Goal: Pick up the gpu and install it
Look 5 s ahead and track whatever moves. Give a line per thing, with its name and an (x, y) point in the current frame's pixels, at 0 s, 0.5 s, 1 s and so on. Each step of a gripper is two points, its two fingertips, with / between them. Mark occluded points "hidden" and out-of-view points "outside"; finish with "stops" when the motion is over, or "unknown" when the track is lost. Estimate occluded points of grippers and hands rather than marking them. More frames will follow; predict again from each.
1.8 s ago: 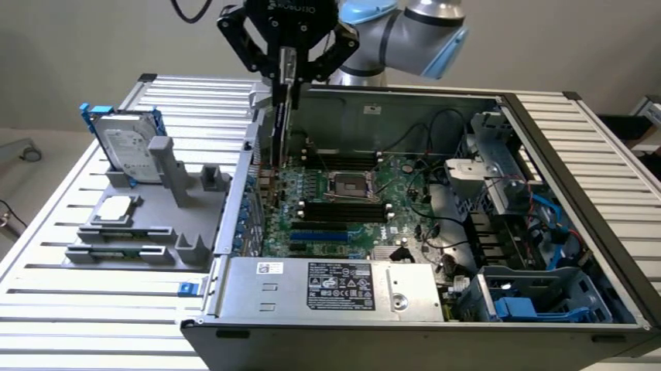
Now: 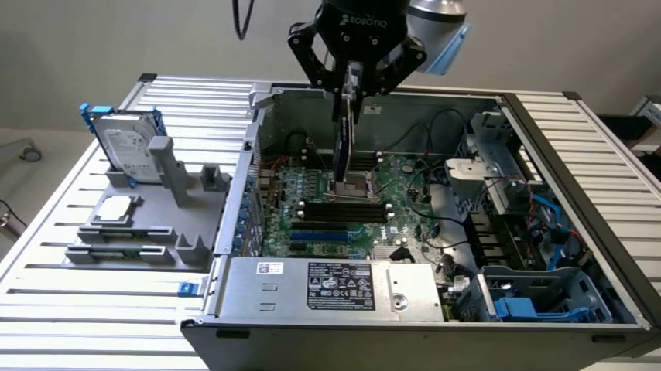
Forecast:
graphics card with black cooler: (344, 136) (349, 137) (353, 138) (355, 139) (357, 139) (358, 140) (360, 140) (360, 141) stops
gripper: (349, 117)/(335, 116) (357, 119)/(343, 118) (357, 119)/(343, 118) (357, 119)/(343, 118) (357, 119)/(343, 118) (359, 119)/(345, 118) (364, 120)/(350, 120) (364, 123)/(350, 123) (363, 126)/(350, 127) (362, 129)/(349, 131) (361, 132)/(349, 134)

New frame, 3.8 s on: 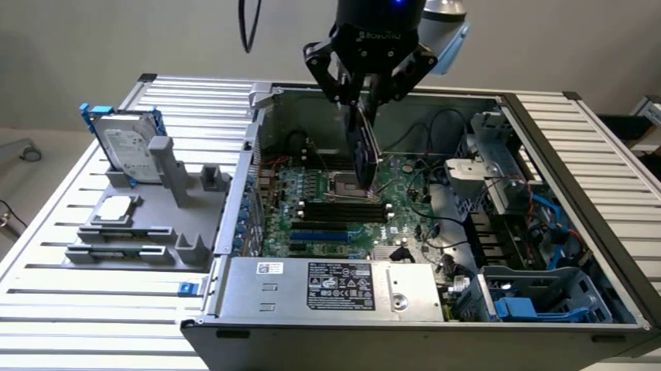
graphics card with black cooler: (360, 142) (360, 144) (359, 145) (356, 146) (354, 148) (352, 149) (350, 151) (348, 154) (347, 158) (346, 161) (345, 165)
gripper: (363, 125)/(350, 126) (362, 128)/(349, 129) (362, 131)/(349, 133) (361, 134)/(349, 137) (359, 137)/(348, 141) (358, 140)/(348, 145) (357, 144)/(348, 149) (356, 148)/(348, 154) (355, 152)/(348, 159) (354, 157)/(348, 164) (353, 161)/(348, 168)

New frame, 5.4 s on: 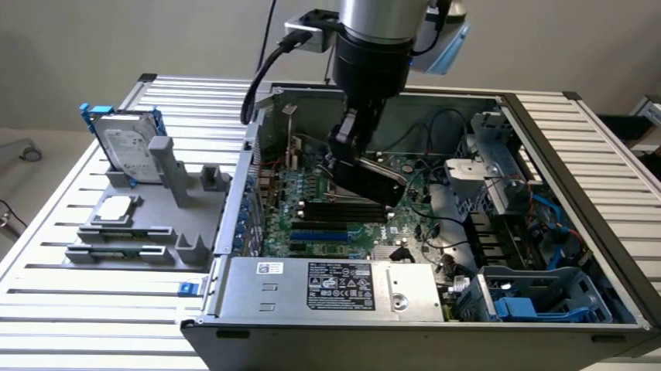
graphics card with black cooler: (345, 168) (344, 171) (344, 173) (344, 175) (344, 176) (343, 178) (338, 180) (328, 183) (322, 186) (320, 189) (319, 192)
gripper: (353, 164)/(348, 172) (352, 167)/(349, 175) (352, 169)/(350, 178) (351, 170)/(350, 179) (351, 170)/(350, 179) (349, 171)/(350, 180) (346, 173)/(348, 182) (334, 175)/(335, 184) (326, 178)/(327, 187) (326, 182)/(327, 191) (326, 183)/(327, 192)

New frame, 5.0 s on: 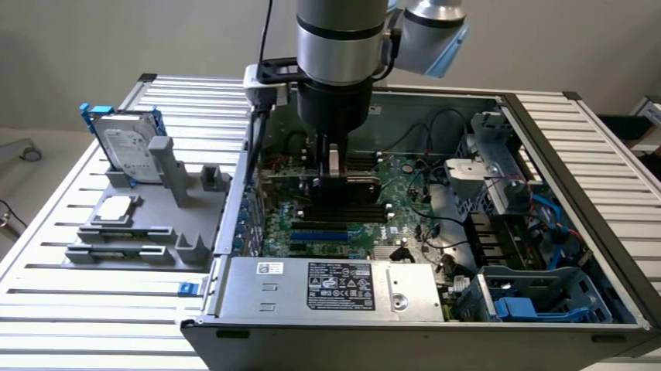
graphics card with black cooler: (319, 192) (320, 193) (321, 195) (321, 197) (322, 199) (321, 201) (320, 204) (319, 206) (317, 209) (315, 212) (314, 214)
gripper: (326, 183)/(327, 192) (327, 183)/(328, 193) (328, 184)/(329, 193) (329, 186)/(329, 196) (329, 189)/(329, 199) (329, 194)/(329, 203) (329, 197)/(329, 206) (327, 199)/(327, 209) (326, 202)/(326, 211) (325, 205)/(325, 214) (324, 207)/(324, 217)

